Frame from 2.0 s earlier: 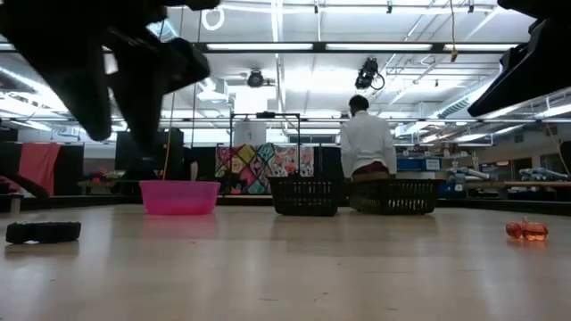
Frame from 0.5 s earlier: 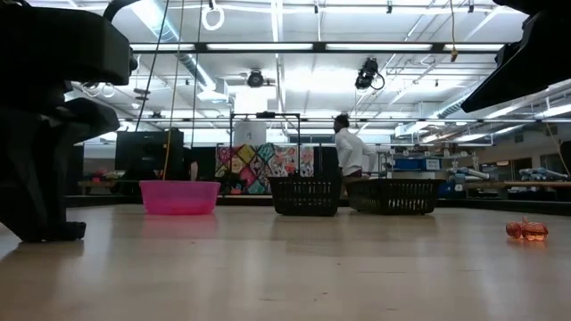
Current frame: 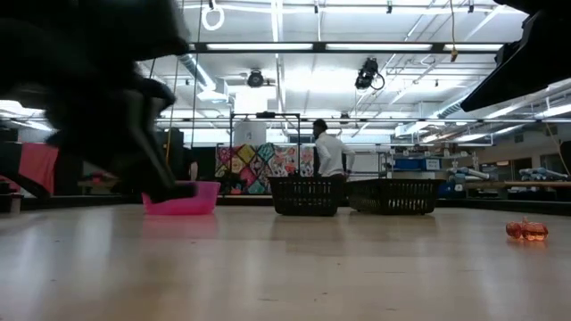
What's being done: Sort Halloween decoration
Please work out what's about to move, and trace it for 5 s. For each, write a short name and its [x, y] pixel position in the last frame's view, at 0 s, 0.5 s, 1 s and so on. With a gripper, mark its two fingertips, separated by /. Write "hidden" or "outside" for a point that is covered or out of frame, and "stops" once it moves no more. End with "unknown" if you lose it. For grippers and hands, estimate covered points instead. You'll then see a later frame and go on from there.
black Halloween decoration: [170, 191] [271, 176] [303, 158] [309, 149] [305, 157] hidden hidden hidden hidden hidden hidden
robot's left gripper: [168, 193]/[166, 194] [267, 177]/[268, 178] [305, 160]/[306, 161] [312, 147]/[313, 148] [308, 157]/[309, 157] [310, 171]/[318, 172] [343, 120]/[349, 119] [335, 125]/[335, 123] [390, 140]/[399, 136] [408, 120]/[415, 118] [406, 170]/[409, 171]
robot's right gripper: [471, 103]/[464, 108] [467, 94]/[459, 100] [469, 99]/[460, 104] [477, 130]/[463, 134] [478, 125]/[462, 132] [478, 124]/[461, 131] [488, 161]/[468, 163] [524, 197]/[487, 190] outside/[529, 214] [451, 201]/[431, 195] [545, 197]/[513, 189]

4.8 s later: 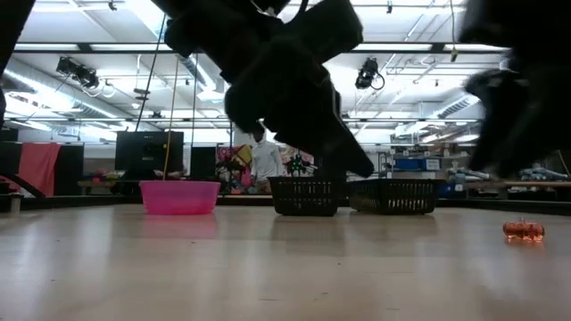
translucent orange pumpkin decoration: [523, 231] [523, 231] [504, 230] [485, 229] [392, 220] [312, 212] [204, 198] [178, 176] [182, 173] hidden hidden
robot's left gripper: [370, 169]/[370, 173] [491, 181]/[510, 186] [541, 233]/[568, 239] [516, 258]/[522, 260] [407, 241]/[404, 245] [321, 239]/[312, 240] [211, 207]/[200, 207] [167, 177]/[155, 177] [187, 168]/[177, 169] [199, 165]/[181, 169] [231, 137]/[217, 144]
robot's right gripper: [492, 174]/[469, 169] outside outside outside outside outside outside outside/[558, 171] outside/[567, 169] outside/[566, 165] outside

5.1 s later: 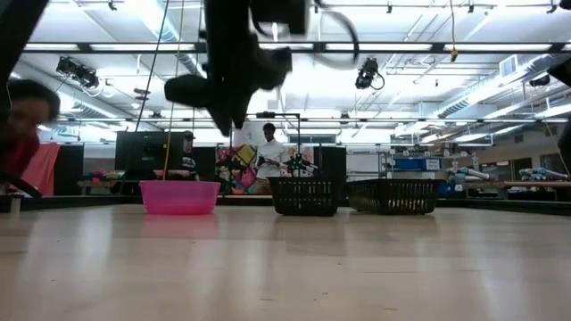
robot's left gripper: [237, 130]/[225, 137] [247, 98]/[240, 101] [238, 68]/[234, 66] [213, 56]/[211, 51] [211, 85]/[212, 80] [221, 99]/[224, 94] [242, 105]/[244, 99] [227, 93]/[223, 86] [197, 105]/[191, 98] [174, 103]/[167, 96] [165, 97]/[160, 90]
robot's right gripper: outside/[568, 150] [514, 124]/[498, 133] [427, 69]/[421, 81] [406, 88]/[401, 97] [405, 106]/[405, 108] [401, 117]/[403, 116] [398, 117]/[400, 117] [398, 100]/[400, 106] [399, 93]/[401, 100] [410, 79]/[408, 90] [408, 93]/[410, 103]

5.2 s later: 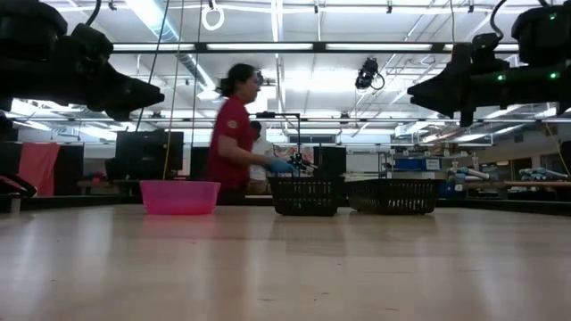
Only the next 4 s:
robot's left gripper: [163, 98]/[158, 92] [160, 94]/[156, 88] [159, 64]/[154, 57] stops
robot's right gripper: [408, 91]/[411, 100] [415, 73]/[421, 79] [422, 93]/[423, 103] [435, 72]/[436, 81] stops

